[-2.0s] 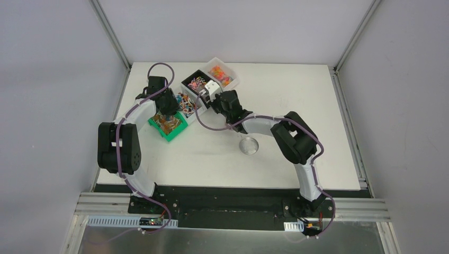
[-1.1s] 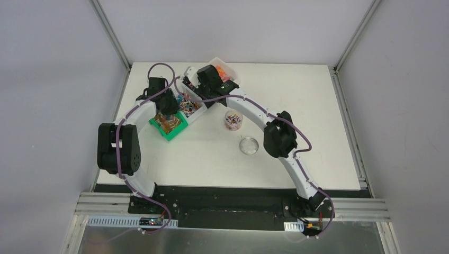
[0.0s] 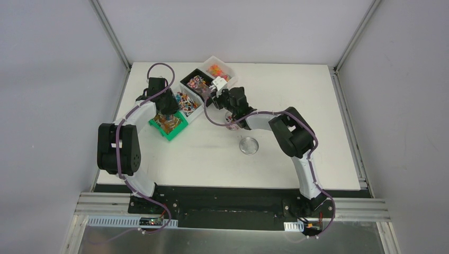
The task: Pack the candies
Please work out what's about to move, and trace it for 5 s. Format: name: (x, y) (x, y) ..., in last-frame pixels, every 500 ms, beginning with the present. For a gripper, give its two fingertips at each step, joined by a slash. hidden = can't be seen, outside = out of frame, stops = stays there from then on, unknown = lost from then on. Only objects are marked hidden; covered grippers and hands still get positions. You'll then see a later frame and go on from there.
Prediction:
clear plastic scoop: (206, 92) (209, 93) (206, 95) (210, 95) (212, 94) (215, 94) (219, 90) (230, 89) (244, 108) (247, 120) (243, 123)
robot's left gripper: (176, 112)/(181, 110) (176, 113)/(181, 110) (175, 112)/(180, 110) (176, 112)/(181, 110) (177, 112)/(182, 110) (177, 112)/(184, 109) (176, 110)/(186, 105) (169, 106)/(187, 100) (167, 113)/(185, 107) (166, 119)/(184, 113) (166, 122)/(184, 116)
robot's right gripper: (209, 96)/(212, 94) (210, 98)/(214, 95) (204, 95)/(207, 93) (209, 101)/(212, 99) (214, 102)/(217, 100) (217, 100)/(220, 98) (224, 95)/(227, 93) (237, 100)/(241, 97) (253, 116)/(256, 113) (259, 130)/(263, 126) (256, 130)/(259, 126)

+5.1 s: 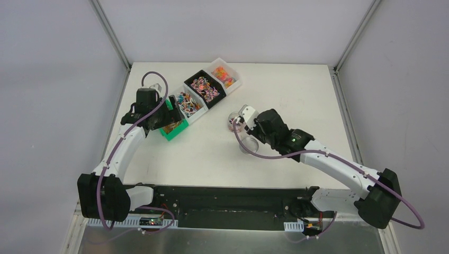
clear plastic scoop: (242, 123) (239, 121) (239, 119) (236, 106) hidden hidden hidden hidden (207, 91) stops
robot's left gripper: (166, 122)/(184, 117) (166, 122)/(184, 116) (166, 121)/(183, 116) (167, 120)/(180, 114) (172, 112)/(181, 107) (176, 114)/(184, 109) stops
robot's right gripper: (256, 130)/(259, 126) (254, 130)/(256, 126) (252, 130)/(254, 125) (245, 118)/(247, 114) (220, 98)/(222, 93) (212, 97)/(214, 93) (207, 94)/(208, 90) (208, 96)/(211, 92) (205, 96)/(207, 92) (211, 92)/(213, 89) (208, 93)/(211, 90)

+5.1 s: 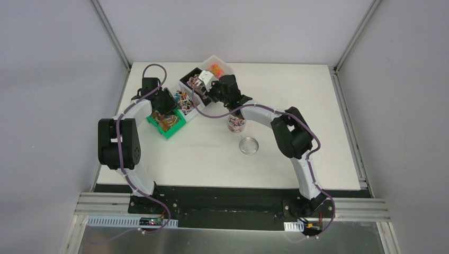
black candy bin: (199, 86) (200, 86) (203, 88) (209, 91) (209, 91) (209, 91) (208, 91) stops
white bin of orange candies: (217, 73) (218, 73) (221, 76) (229, 80) (229, 80) (229, 80) (228, 79) (226, 78) stops
robot's right gripper: (205, 91)/(207, 88) (208, 89)/(211, 87) (211, 92)/(214, 89) (217, 96)/(218, 91) (217, 91)/(218, 86) (214, 94)/(214, 89) (212, 92)/(213, 87) (212, 92)/(214, 87) (215, 90)/(217, 87) (216, 93)/(219, 91) (217, 95)/(220, 93)

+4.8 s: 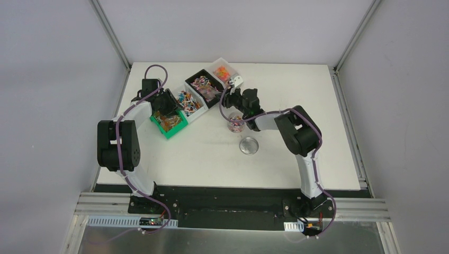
clear plastic scoop: (214, 93) (215, 94) (214, 93) (214, 92) (218, 90) (224, 88) (232, 91) (243, 105) (253, 122) (256, 127) (258, 123)
robot's left gripper: (179, 111)/(184, 108) (179, 111)/(184, 108) (179, 111)/(184, 108) (179, 111)/(184, 108) (179, 112)/(185, 108) (174, 107)/(186, 98) (171, 98)/(186, 89) (174, 109)/(189, 102) (173, 116)/(188, 110) (171, 119)/(187, 114) (171, 120)/(187, 115)
robot's right gripper: (216, 94)/(219, 92) (217, 96)/(220, 93) (217, 95)/(220, 93) (217, 93)/(220, 91) (222, 93)/(225, 91) (228, 88)/(231, 86) (239, 96)/(242, 93) (251, 115)/(255, 112) (259, 128)/(263, 125) (256, 123)/(260, 120) (257, 123)/(261, 121)

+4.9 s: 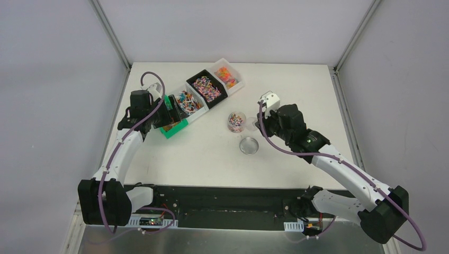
clear plastic scoop: (257, 124) (268, 113) (279, 103) (285, 103) (285, 108) (282, 112) stops
robot's left gripper: (171, 120)/(187, 115) (171, 120)/(187, 115) (168, 122)/(185, 116) (167, 125)/(185, 119) (168, 125)/(185, 120) (167, 125)/(185, 120) (160, 120)/(178, 115) stops
robot's right gripper: (257, 123)/(261, 120) (259, 119)/(263, 117) (276, 103)/(281, 101) (282, 97)/(287, 95) (282, 106)/(287, 104) (284, 109)/(290, 108) (286, 112)/(293, 113) (259, 133)/(265, 133) (241, 145)/(247, 144) (239, 146)/(242, 146) (240, 148)/(242, 147)

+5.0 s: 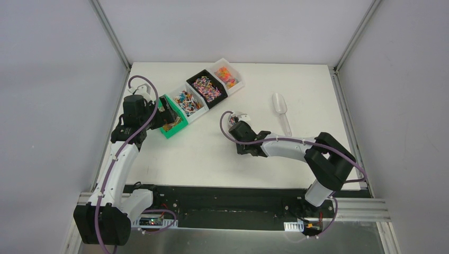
round metal lid: hidden (245, 145) (232, 125) (224, 121) (219, 122) (218, 122) (218, 122) (227, 120) (236, 113) stops
robot's left gripper: (158, 119)/(177, 114) (162, 118)/(180, 114) (179, 111)/(194, 110) (195, 104)/(206, 119) (207, 108)/(215, 132) (214, 112)/(220, 136) (214, 111)/(220, 133) (217, 111)/(221, 127) (216, 106)/(223, 123) (201, 95)/(213, 98) (206, 105)/(216, 105)
robot's right gripper: (240, 148)/(241, 148) (238, 144)/(238, 144) (228, 126)/(228, 126) (221, 118)/(221, 118) (218, 119)/(218, 119) (218, 118)/(218, 118) (218, 118)/(218, 118) (229, 116)/(229, 116) (234, 112)/(234, 112) stops

